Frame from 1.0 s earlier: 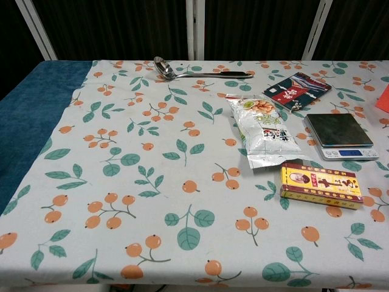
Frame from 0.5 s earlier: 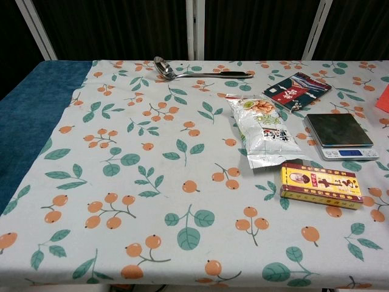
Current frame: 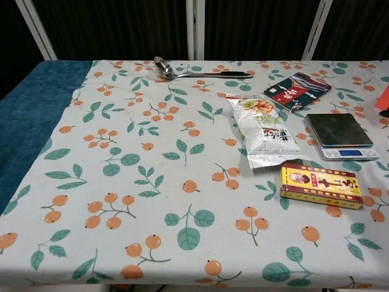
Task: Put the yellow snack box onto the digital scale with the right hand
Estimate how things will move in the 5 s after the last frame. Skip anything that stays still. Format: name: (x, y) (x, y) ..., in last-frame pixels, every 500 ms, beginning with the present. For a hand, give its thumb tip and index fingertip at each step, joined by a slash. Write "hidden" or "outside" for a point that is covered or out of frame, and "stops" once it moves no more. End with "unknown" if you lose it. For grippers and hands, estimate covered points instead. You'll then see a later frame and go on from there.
yellow snack box: (321, 186) (320, 185) (319, 185) (316, 182) (323, 170) (345, 140) (357, 92) (351, 106) (355, 118) (353, 121) (346, 123)
right robot hand: outside (354, 216)/(323, 139) (347, 213)/(326, 159) (339, 208)/(328, 167) (350, 192)/(337, 151) (370, 158)/(349, 122) (387, 109)/(372, 72) (374, 117)/(360, 88) (381, 130)/(368, 104) (376, 135)/(363, 109) (373, 142)/(358, 95)

